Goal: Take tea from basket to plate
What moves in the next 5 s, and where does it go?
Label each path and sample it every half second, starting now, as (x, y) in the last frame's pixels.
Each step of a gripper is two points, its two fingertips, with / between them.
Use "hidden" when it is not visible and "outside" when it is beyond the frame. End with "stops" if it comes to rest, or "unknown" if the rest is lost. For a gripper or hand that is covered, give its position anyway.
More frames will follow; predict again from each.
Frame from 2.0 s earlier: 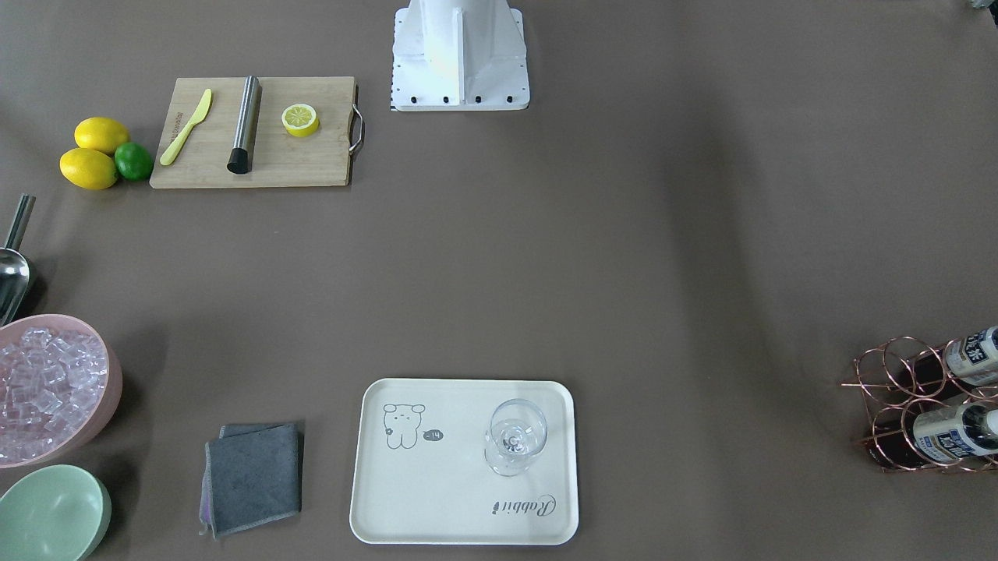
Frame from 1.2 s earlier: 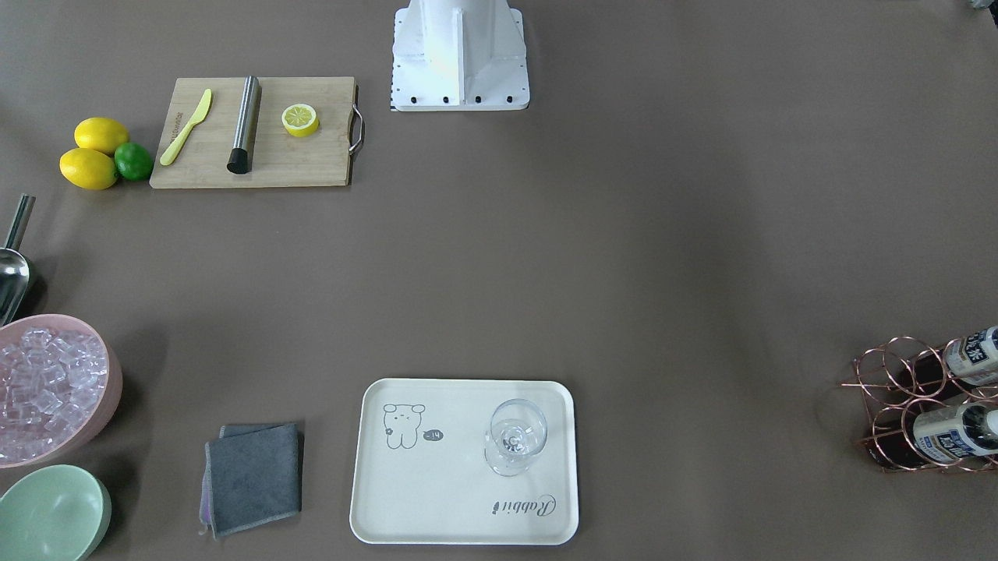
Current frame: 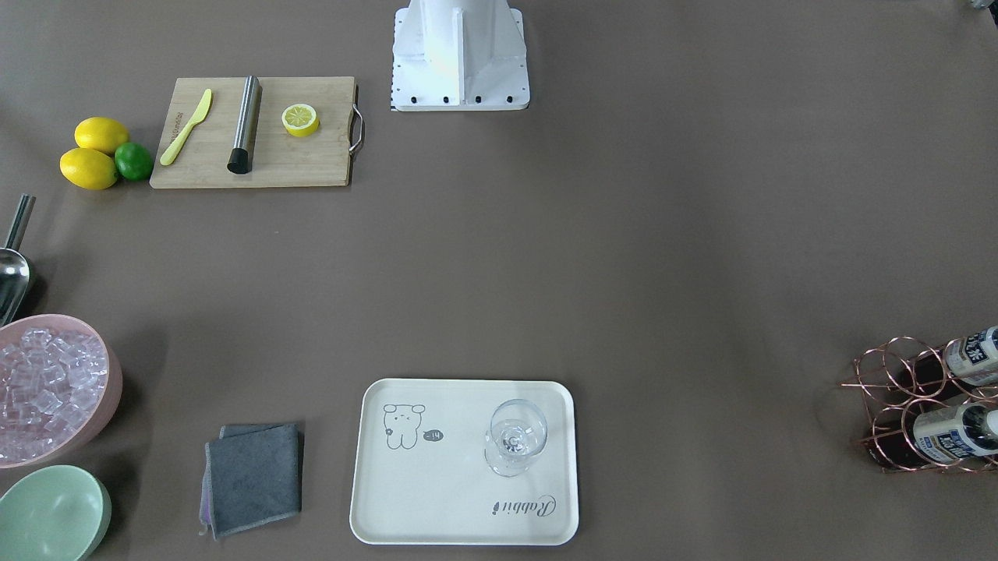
copper wire basket: (940, 404) (940, 404) (940, 404) (940, 402) (938, 396) (915, 371) (862, 319) (789, 273) (657, 245) (562, 230) (531, 235)
tea bottle with white cap: (939, 435) (939, 435) (939, 435) (939, 433) (939, 428) (908, 404) (834, 352) (744, 305) (606, 273) (507, 254) (474, 258)
tea bottle with white cap: (959, 363) (959, 363) (959, 363) (959, 361) (958, 354) (933, 330) (874, 280) (795, 236) (663, 211) (568, 197) (535, 203)
tea bottle with white cap: hidden hidden hidden hidden hidden hidden hidden (875, 301) (731, 274) (629, 258) (595, 261)
robot's left gripper: outside outside outside outside outside outside outside (930, 212)/(919, 194) (730, 180)/(724, 164) (592, 157)/(589, 143) (525, 145)/(523, 131)

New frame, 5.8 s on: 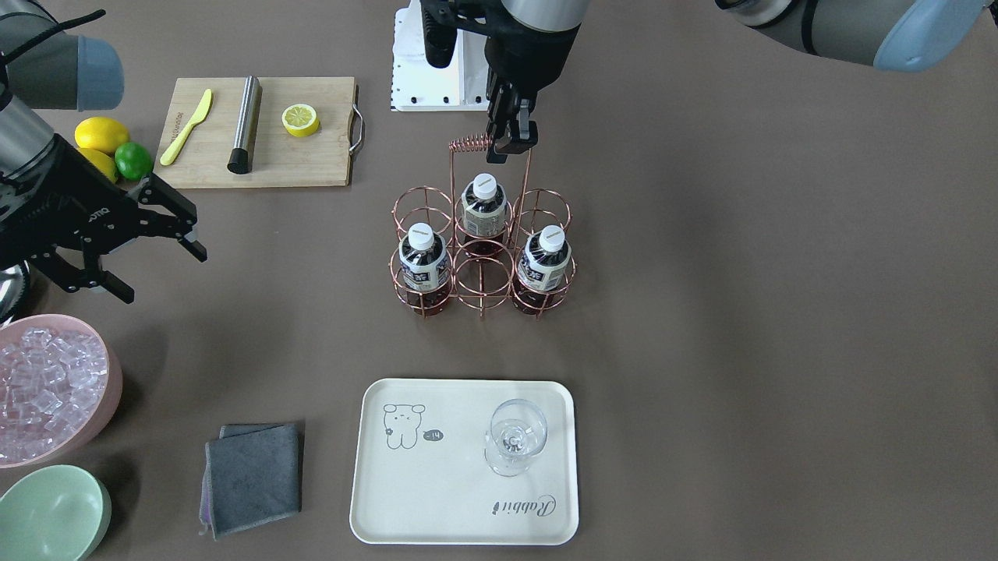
tea bottle with white cap: (423, 265) (419, 261) (415, 258) (418, 256) (421, 255) (424, 254) (425, 258) (426, 261) (425, 263) (414, 261) (388, 253)
robot's right gripper: (202, 259)/(133, 298) (313, 225)/(253, 270) (391, 212)/(334, 255) (424, 205)/(367, 247) (438, 204)/(384, 244) (450, 211)/(401, 246) (446, 222)/(412, 246) (438, 231)/(419, 245) (431, 234)/(410, 249) (432, 219)/(409, 234) (393, 195)/(365, 214)

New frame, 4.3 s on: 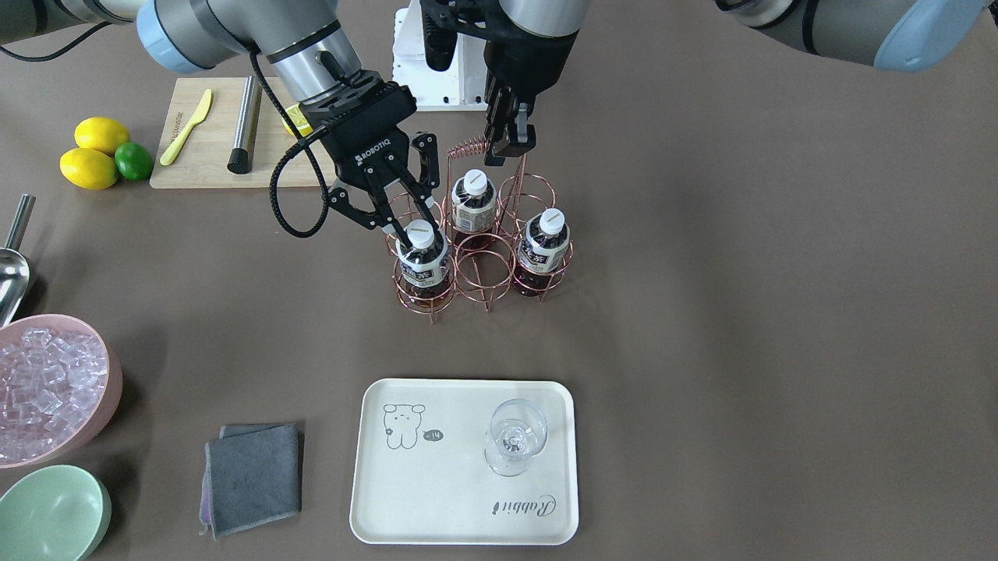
copper wire basket: (482, 237) (482, 236) (483, 237) (493, 249) (503, 262) (556, 279) (671, 300) (785, 321) (884, 348) (924, 366) (936, 377)
tea bottle with white cap: (424, 263) (398, 256) (374, 259) (371, 341) (368, 424) (372, 468) (385, 457) (397, 447) stops
tea bottle with white cap: (472, 207) (477, 206) (482, 206) (494, 218) (506, 230) (562, 246) (680, 267) (798, 289) (905, 314) (949, 332) (959, 344)
tea bottle with white cap: (543, 249) (543, 251) (544, 254) (558, 269) (572, 283) (631, 302) (753, 328) (875, 354) (967, 381) (996, 399) (996, 410)
robot's left gripper: (491, 171)/(489, 157) (491, 170)/(489, 156) (491, 170)/(489, 156) (496, 172)/(494, 158) (520, 180)/(516, 166) (582, 202)/(577, 187) (721, 235)/(713, 218) (922, 268)/(911, 251) outside outside outside
robot's right gripper: (434, 229)/(412, 244) (407, 199)/(382, 216) (367, 208)/(337, 227) (323, 328)/(290, 346) (335, 446)/(301, 465) (387, 438)/(356, 454) (403, 429)/(375, 444) (411, 422)/(384, 436) (426, 408)/(371, 437) (425, 402)/(348, 442) (351, 342)/(258, 380)

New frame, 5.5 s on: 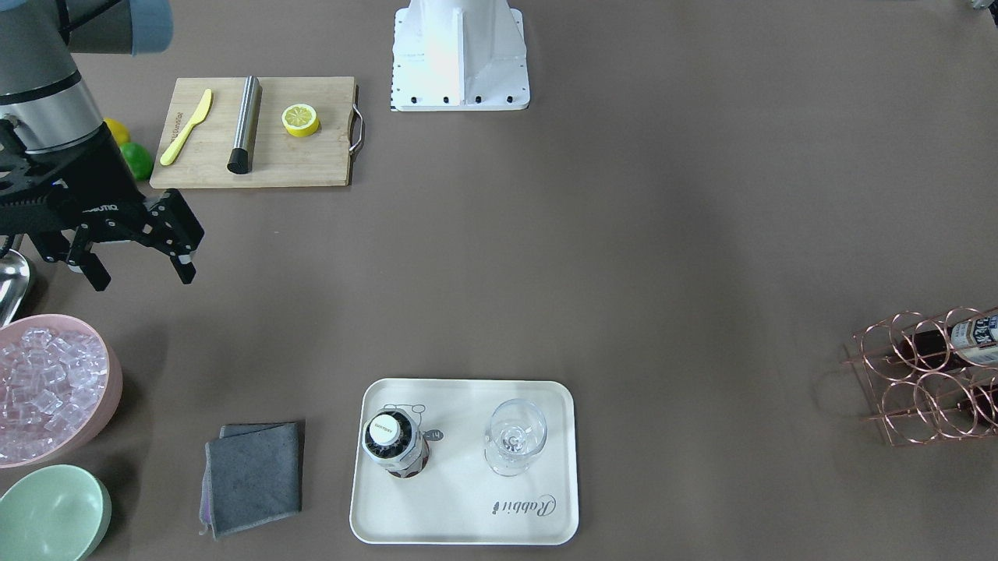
robot's right gripper: (191, 281)/(109, 289) (58, 266)/outside outside outside outside outside outside outside stops

